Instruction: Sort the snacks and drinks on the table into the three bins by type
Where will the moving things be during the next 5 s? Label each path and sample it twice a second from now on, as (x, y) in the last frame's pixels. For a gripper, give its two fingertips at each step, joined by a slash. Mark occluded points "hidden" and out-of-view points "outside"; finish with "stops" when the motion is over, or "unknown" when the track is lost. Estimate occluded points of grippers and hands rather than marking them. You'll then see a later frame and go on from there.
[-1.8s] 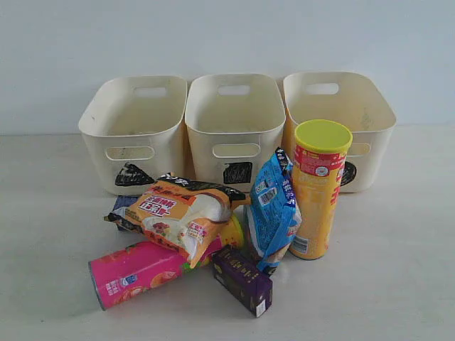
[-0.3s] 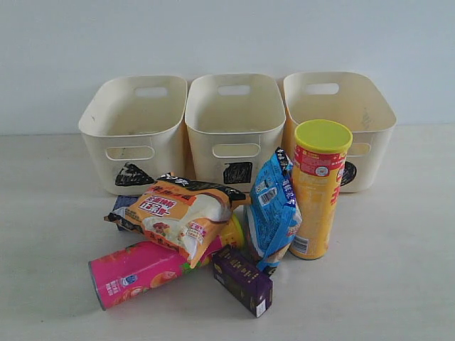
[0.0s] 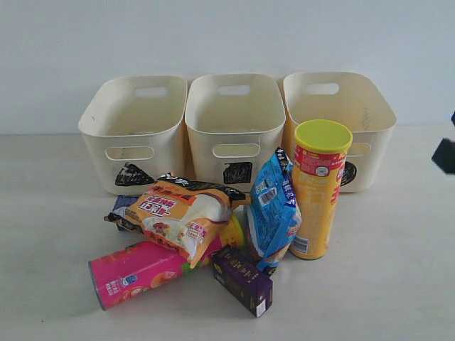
blue snack bag: (273, 212) (273, 212) (273, 212) (270, 210) (268, 208) (263, 208) (250, 209) (243, 207) (240, 182) (243, 136) (256, 86)
orange snack bag: (181, 213) (181, 213) (181, 213) (181, 213) (181, 213) (177, 211) (168, 208) (157, 209) stops
pink chip can: (165, 260) (165, 260) (165, 260) (165, 260) (165, 260) (162, 260) (156, 259) (149, 259) stops
robot's right gripper: outside (416, 169)/(416, 169) (343, 199)/(343, 199) (253, 235)/(301, 225) (229, 224)/(279, 216) (224, 215)/(275, 205) (212, 230)/(257, 219) (235, 221)/(249, 218) (233, 196)/(248, 193) (233, 162)/(250, 159) (230, 98)/(248, 96)

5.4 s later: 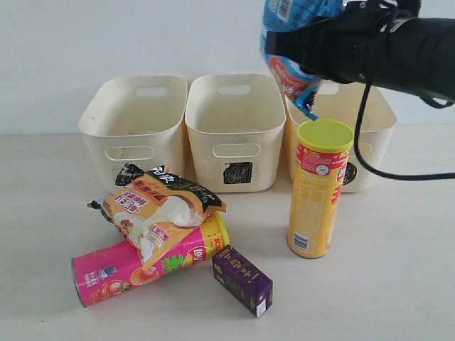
blue snack bag: (299, 39) (349, 32) (342, 52) (324, 95) (309, 135) (309, 135) (309, 135) hidden hidden (309, 135) hidden
orange snack bag: (156, 210) (156, 210) (156, 210) (156, 210) (156, 210) (156, 210) (156, 210) (156, 210) (156, 210) (156, 210) (164, 202)
robot's right gripper: (289, 43)/(307, 44) (359, 30)/(376, 31) (324, 55)/(338, 56) (316, 74)/(354, 75) (327, 36)/(347, 34) (284, 55)/(284, 55) (197, 114)/(197, 114) (138, 179)/(139, 177) (117, 243)/(157, 182) (106, 246)/(150, 190) (130, 223)/(175, 179)

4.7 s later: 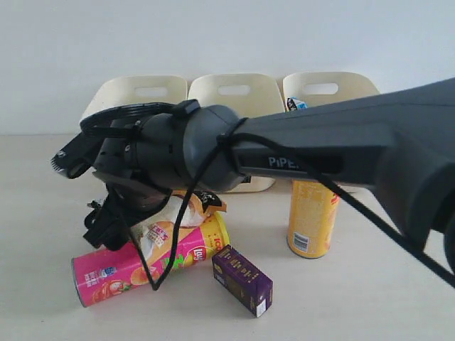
orange snack bag: (156, 210) (169, 197) (182, 184) (183, 174) (225, 116) (268, 57) (321, 29) (334, 51) (333, 94) (334, 128) (334, 134)
pink chip can: (149, 259) (156, 255) (163, 252) stops
robot's right gripper: (119, 228)/(164, 179) (125, 226)/(171, 183) (156, 209)/(179, 182) (160, 189)/(172, 161) (141, 139)/(152, 106) (221, 66)/(237, 41) (294, 30)/(313, 14) (321, 31)/(340, 31) (326, 62)/(347, 66) (320, 55)/(358, 60) (371, 28)/(371, 28)

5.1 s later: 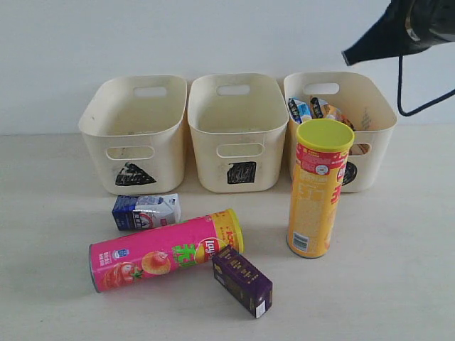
robot's right gripper: (388, 35)/(388, 35) (443, 123)/(443, 123) outside outside outside outside outside outside outside stops

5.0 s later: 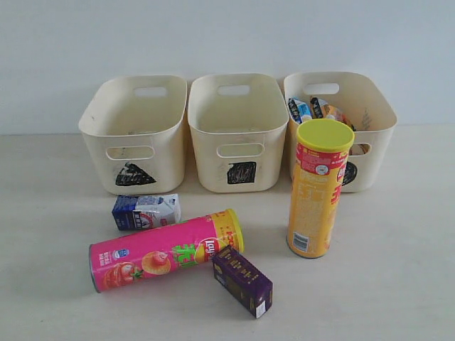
pink chip can: (166, 251) (166, 251) (166, 251) (166, 251) (166, 251) (166, 250) (166, 249) (166, 218) (166, 169) (166, 120) (160, 95)
robot's left gripper: outside outside outside (72, 186)/(74, 188) (109, 198)/(127, 240) (131, 234)/(143, 276) (138, 242)/(150, 278) (139, 244)/(146, 277) (139, 208)/(146, 243) (133, 142)/(150, 175) (108, 53)/(146, 63)

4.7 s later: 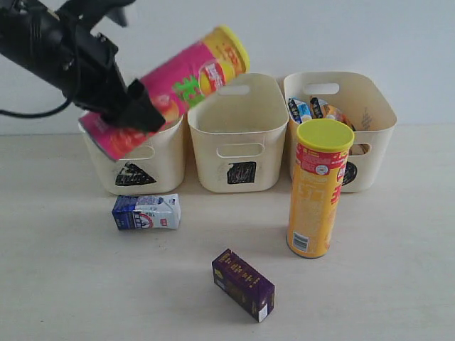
pink chip can: (165, 93) (156, 97) (147, 101) (139, 104) (147, 127) (152, 141) (152, 141) hidden (152, 141) stops
robot's left gripper: (131, 99)/(160, 122) (104, 52)/(143, 57) (110, 86)/(146, 86) (111, 108)/(153, 105) (117, 61)/(120, 62) (111, 60)/(113, 61) (166, 78)/(168, 80) (230, 130)/(238, 139) (241, 159)/(270, 212) (262, 156)/(288, 205) (281, 156)/(311, 198)

